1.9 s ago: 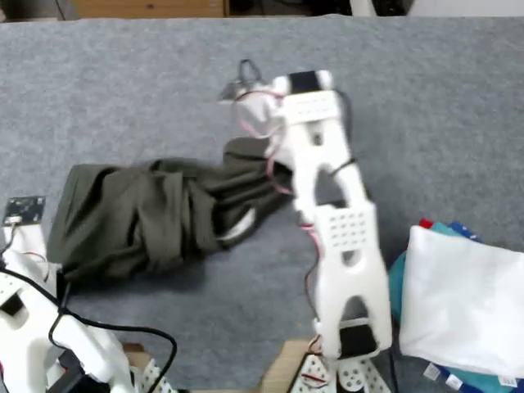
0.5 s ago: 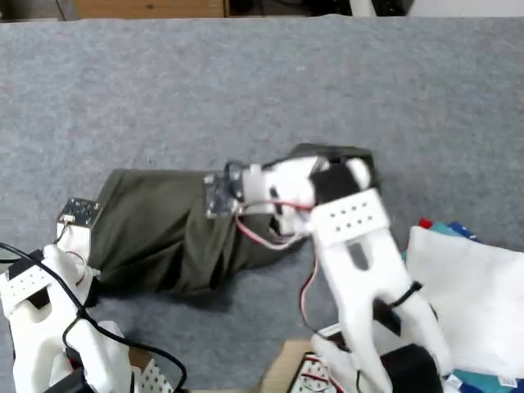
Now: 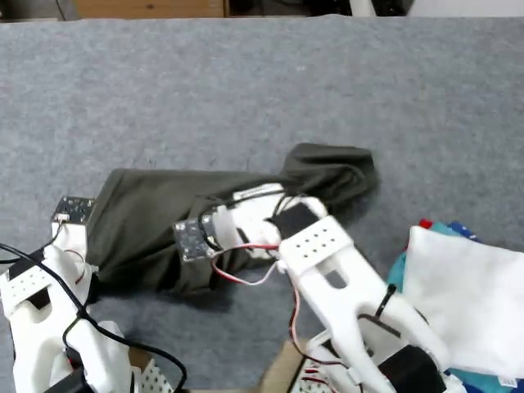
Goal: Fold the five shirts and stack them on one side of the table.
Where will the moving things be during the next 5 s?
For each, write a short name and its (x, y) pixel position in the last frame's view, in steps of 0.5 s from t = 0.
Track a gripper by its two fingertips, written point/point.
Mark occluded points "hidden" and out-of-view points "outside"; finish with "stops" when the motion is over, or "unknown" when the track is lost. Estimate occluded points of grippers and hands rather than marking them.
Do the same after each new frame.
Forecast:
right gripper: (237, 238)/(246, 260) (226, 232)/(238, 255) (233, 238)/(246, 257) (233, 239)/(245, 256) (226, 229)/(238, 249) (222, 228)/(233, 249) (219, 230)/(230, 251) (219, 229)/(227, 251) (219, 228)/(225, 250) (217, 224)/(222, 246) (216, 223)/(220, 244)

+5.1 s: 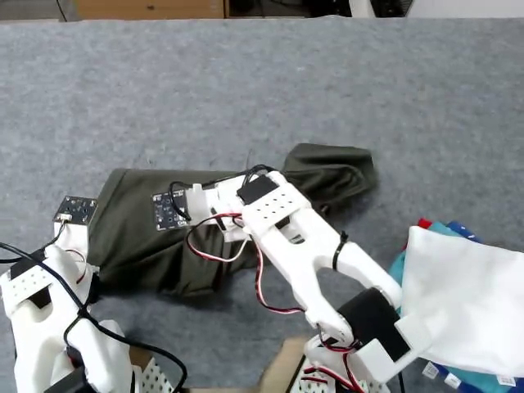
dark olive T-shirt: (213, 218) (213, 218) (213, 218) (214, 216) (215, 214) (222, 209) (223, 209) (210, 212) (205, 215) stops
left gripper: (89, 281)/(95, 282) (89, 281)/(95, 282) (89, 281)/(95, 282) (88, 278)/(94, 280) (87, 274)/(93, 276) (87, 243)/(93, 244) (91, 247)/(96, 249) (59, 277)/(64, 280) (53, 288)/(58, 293) (56, 288)/(62, 293) (63, 289)/(73, 300)
right gripper: (216, 223)/(220, 244) (216, 223)/(219, 238) (215, 222)/(217, 231) (217, 216)/(218, 222) (221, 206)/(220, 212) (227, 183)/(225, 190) (242, 176)/(240, 183) (247, 177)/(244, 184) (255, 172)/(252, 178) (256, 171)/(254, 177) (270, 170)/(266, 175)

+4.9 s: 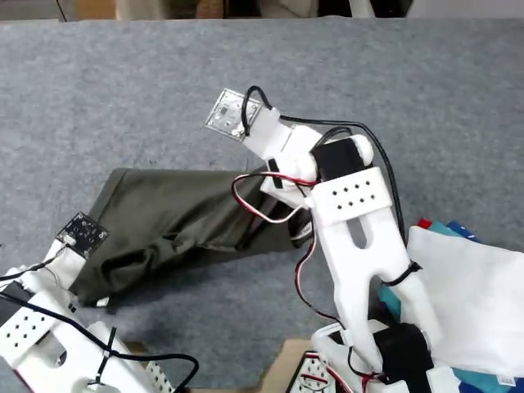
dark olive T-shirt: (205, 215) (205, 215) (205, 215) (205, 215) (205, 215) (206, 216) (237, 187) (225, 141) (248, 97) (291, 174) (271, 165)
left gripper: (63, 289)/(70, 299) (64, 287)/(85, 303) (54, 290)/(71, 284) (61, 289)/(70, 273) (79, 291)/(83, 284) (66, 272)/(70, 266) (60, 179)/(64, 174) (60, 88)/(65, 83) (20, 26)/(26, 21) (7, 99)/(15, 94) (34, 97)/(41, 93)
right gripper: (269, 170)/(266, 175) (270, 170)/(267, 175) (270, 170)/(267, 175) (270, 170)/(267, 175) (270, 170)/(267, 175) (272, 167)/(268, 173) (321, 111)/(316, 115) (399, 53)/(391, 57) (470, 0)/(461, 1) (522, 68)/(517, 70) (460, 51)/(453, 54)

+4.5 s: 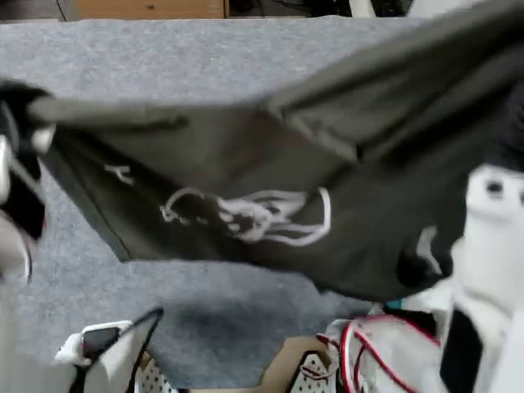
dark olive T-shirt: (291, 174) (271, 165) (252, 155) (232, 145) (233, 168) (239, 171) (242, 174) (236, 175) (230, 176) (226, 176) (225, 176)
left gripper: (7, 99)/(15, 94) (34, 97)/(41, 93) (60, 96)/(67, 93) (87, 94)/(93, 92) (101, 133)/(107, 132) (117, 173)/(123, 174) (121, 201)/(127, 203) (107, 190)/(118, 191) (94, 179)/(109, 179) (84, 168)/(103, 166) (90, 158)/(112, 148)
right gripper: (522, 68)/(517, 70) (460, 51)/(453, 54) (396, 34)/(390, 38) (332, 17)/(327, 22) (332, 97)/(327, 102) (337, 166)/(332, 172) (345, 204)/(341, 210) (348, 193)/(339, 203) (351, 182)/(338, 196) (347, 166)/(330, 183) (319, 133)/(299, 142)

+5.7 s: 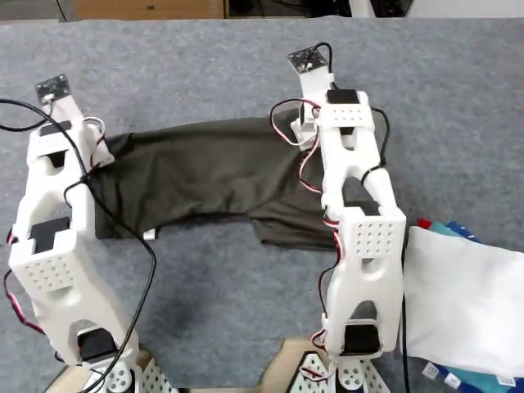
left gripper: (104, 156)/(110, 152) (76, 156)/(83, 151) (109, 150)/(129, 142) (83, 143)/(95, 135) (54, 132)/(73, 118) (79, 144)/(98, 135) (88, 192)/(109, 190) (85, 209)/(103, 203) (81, 225)/(98, 217) (79, 238)/(93, 228) (79, 238)/(93, 228)
right gripper: (313, 130)/(306, 133) (313, 130)/(306, 133) (313, 130)/(306, 133) (310, 131)/(304, 134) (306, 125)/(290, 135) (312, 114)/(296, 127) (315, 150)/(299, 166) (309, 180)/(300, 199) (304, 211)/(301, 231) (299, 234)/(302, 256) (299, 228)/(302, 249)

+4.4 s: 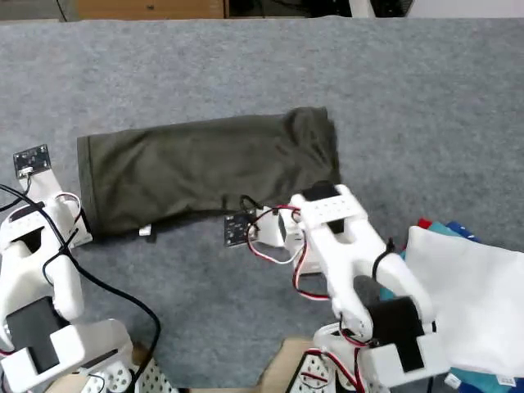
dark olive T-shirt: (213, 174) (213, 174) (213, 174) (213, 174) (213, 174) (213, 174) (208, 170) (204, 168) stops
right gripper: (299, 235)/(302, 257) (299, 229)/(302, 251) (300, 223)/(302, 244) (300, 215)/(303, 237) (297, 218)/(300, 239) (295, 221)/(296, 230) (288, 182)/(288, 189) (276, 154)/(277, 161) (270, 132)/(270, 147) (282, 142)/(280, 161) (278, 142)/(275, 152)

